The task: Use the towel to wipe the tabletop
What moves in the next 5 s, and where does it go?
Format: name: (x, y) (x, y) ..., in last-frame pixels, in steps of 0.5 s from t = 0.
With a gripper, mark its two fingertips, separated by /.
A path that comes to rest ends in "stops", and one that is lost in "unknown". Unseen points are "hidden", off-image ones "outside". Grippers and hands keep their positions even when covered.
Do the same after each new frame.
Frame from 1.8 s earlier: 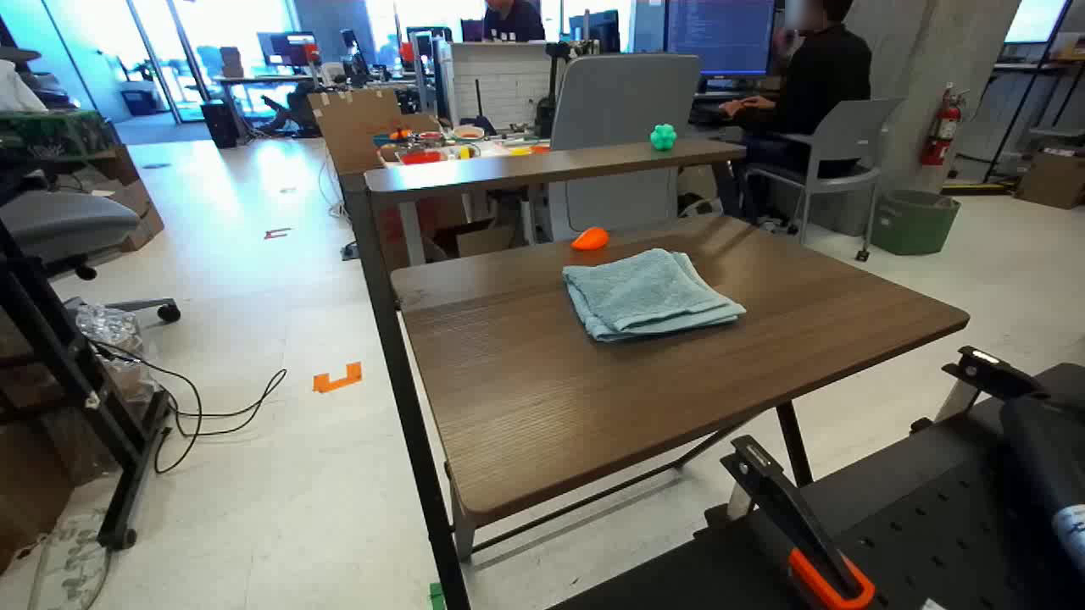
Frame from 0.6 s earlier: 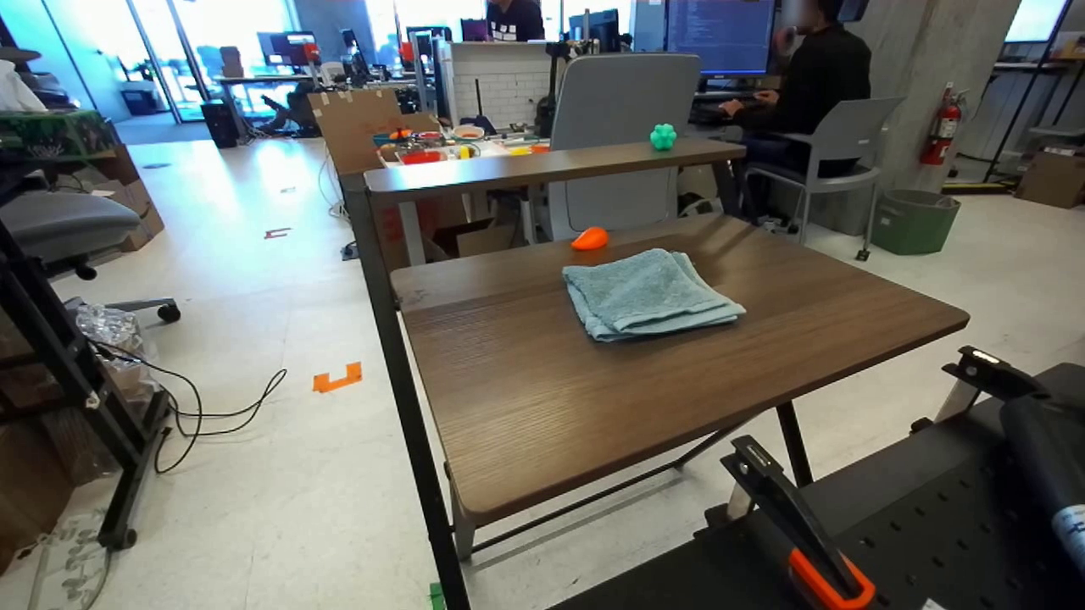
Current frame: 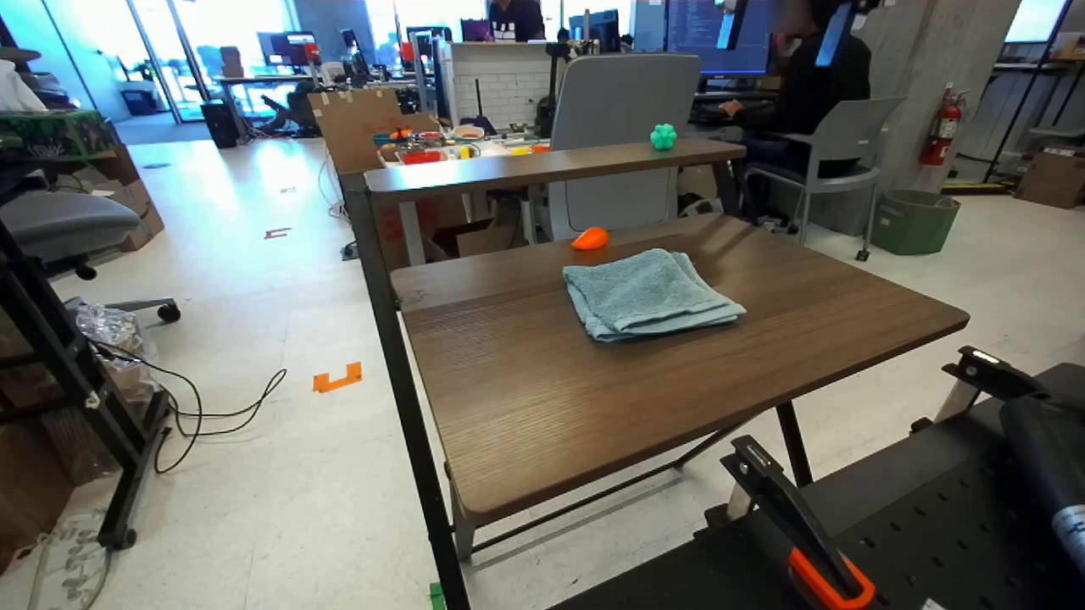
light blue towel: (646, 295) (646, 295) (646, 295) (646, 295) (645, 295) (658, 293) (688, 287) (632, 309) (578, 314) (578, 299) (554, 303)
gripper: (825, 64)/(733, 51) (765, 176)/(684, 170) (756, 189)/(676, 184) (687, 257)/(617, 254) (671, 300)/(605, 298) (674, 297)/(608, 295) (720, 292)/(655, 287) (657, 322)/(591, 320) (585, 330)/(516, 334) (614, 300)/(552, 297) (573, 310)/(509, 307)

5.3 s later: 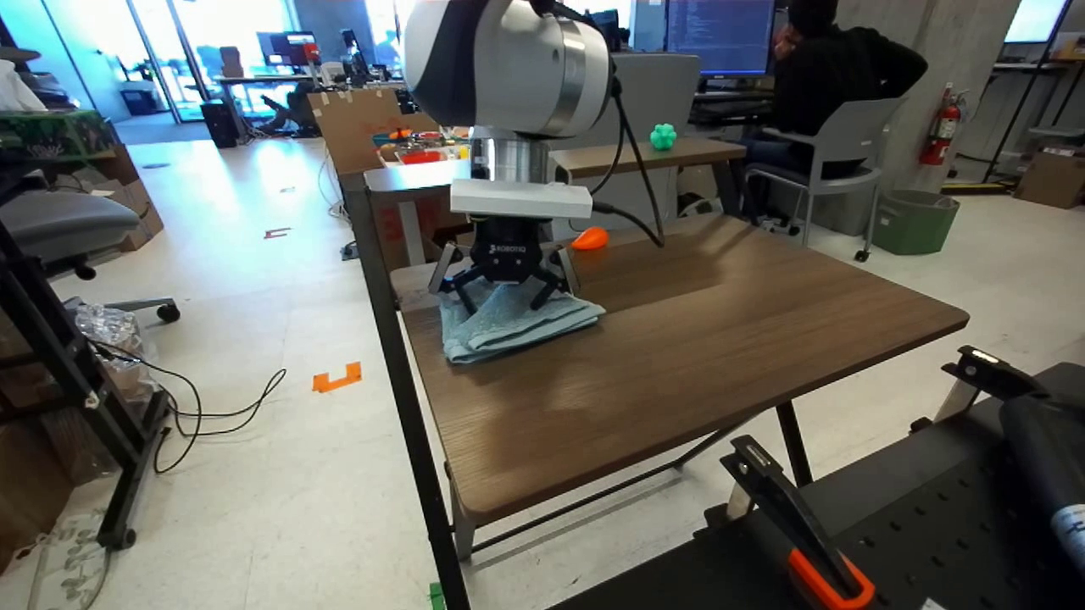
light blue towel: (512, 320) (612, 352) (643, 351) (644, 351) (641, 354) (636, 357) (693, 329) (738, 311) (751, 320) (765, 316) (782, 295)
gripper: (542, 328)/(473, 330) (653, 338)/(582, 355) (775, 328)/(703, 348) (750, 303)/(678, 313) (681, 278)/(610, 279) (651, 344)/(583, 355) (681, 323)/(614, 328) (766, 306)/(700, 303) (767, 311)/(700, 312) (785, 311)/(716, 319) (815, 294)/(748, 292)

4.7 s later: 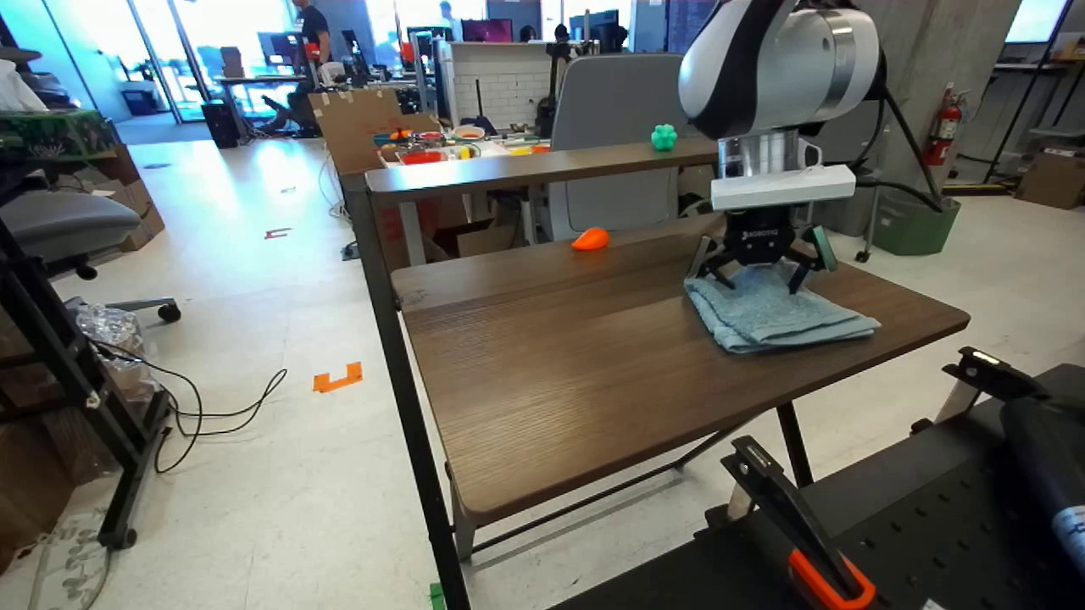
light blue towel: (773, 307) (786, 289) (777, 276) (764, 267) (746, 266) (722, 264) (698, 262) (694, 259) (746, 253) (802, 273) (834, 305)
gripper: (796, 304)/(727, 309) (813, 293)/(747, 291) (804, 285)/(743, 277) (793, 280)/(735, 270) (779, 274)/(725, 261) (791, 262)/(745, 243) (742, 264)/(694, 246) (715, 271)/(664, 255) (784, 264)/(734, 246) (822, 277)/(761, 268) (854, 299)/(785, 304)

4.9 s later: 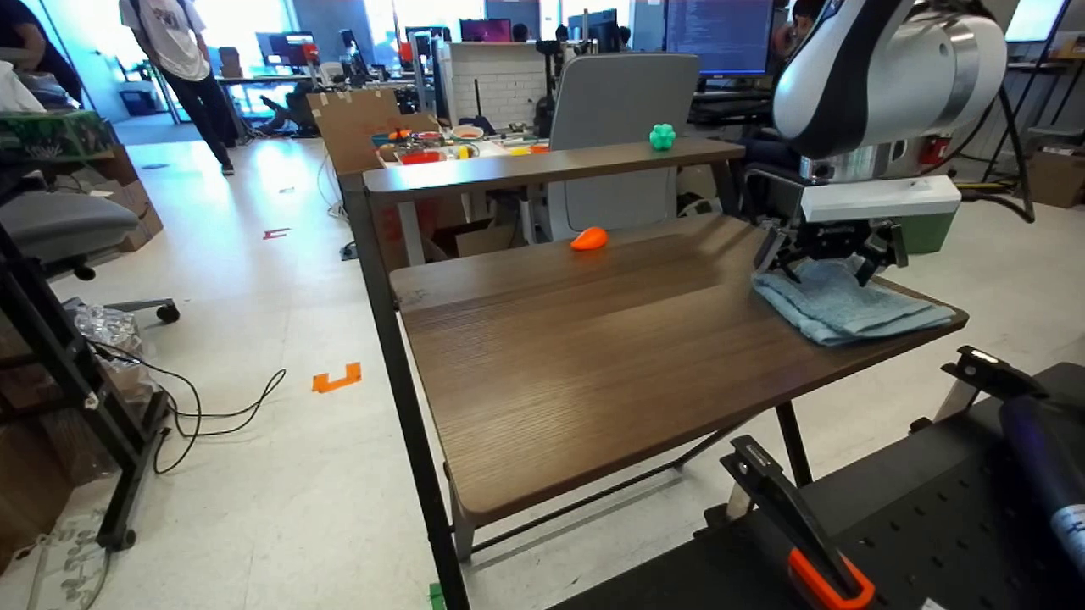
light blue towel: (844, 303) (765, 316) (704, 316) (753, 274) (754, 274) (707, 300) (680, 321) (670, 323) (618, 342) (564, 338) (546, 316)
gripper: (859, 295)/(790, 299) (780, 308)/(715, 314) (712, 314)/(648, 314) (782, 273)/(724, 258) (788, 275)/(732, 258) (724, 301)/(663, 295) (692, 320)/(627, 325) (692, 313)/(628, 316) (640, 327)/(574, 333) (574, 338)/(504, 345) (567, 294)/(507, 286)

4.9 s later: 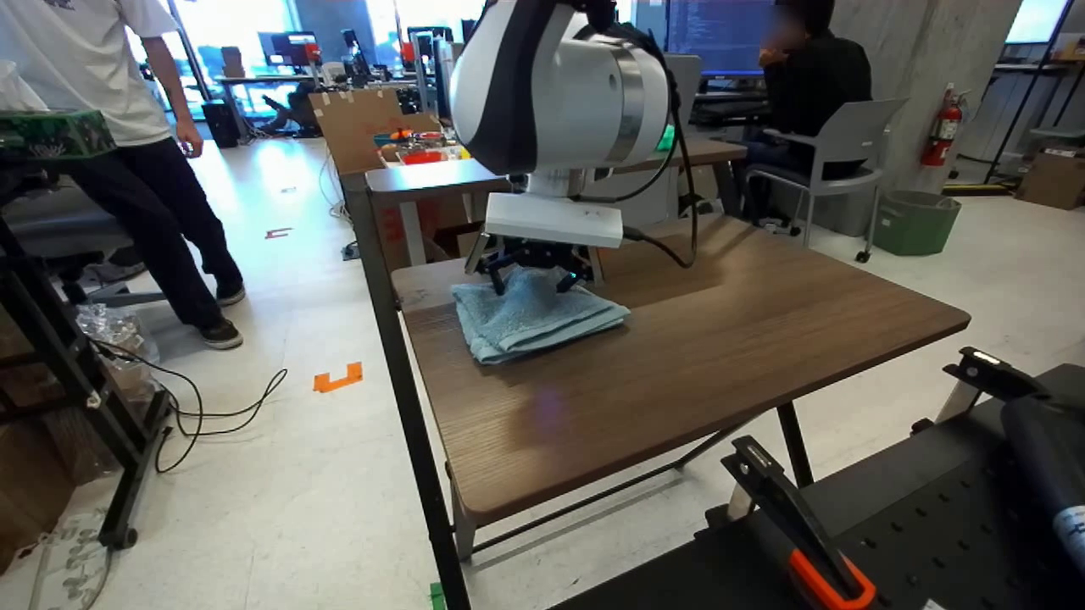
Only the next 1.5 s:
light blue towel: (534, 315) (578, 316) (621, 318) (656, 319)
gripper: (561, 305)/(498, 300) (586, 291)/(529, 282) (638, 302)/(578, 303) (720, 282)/(661, 275)

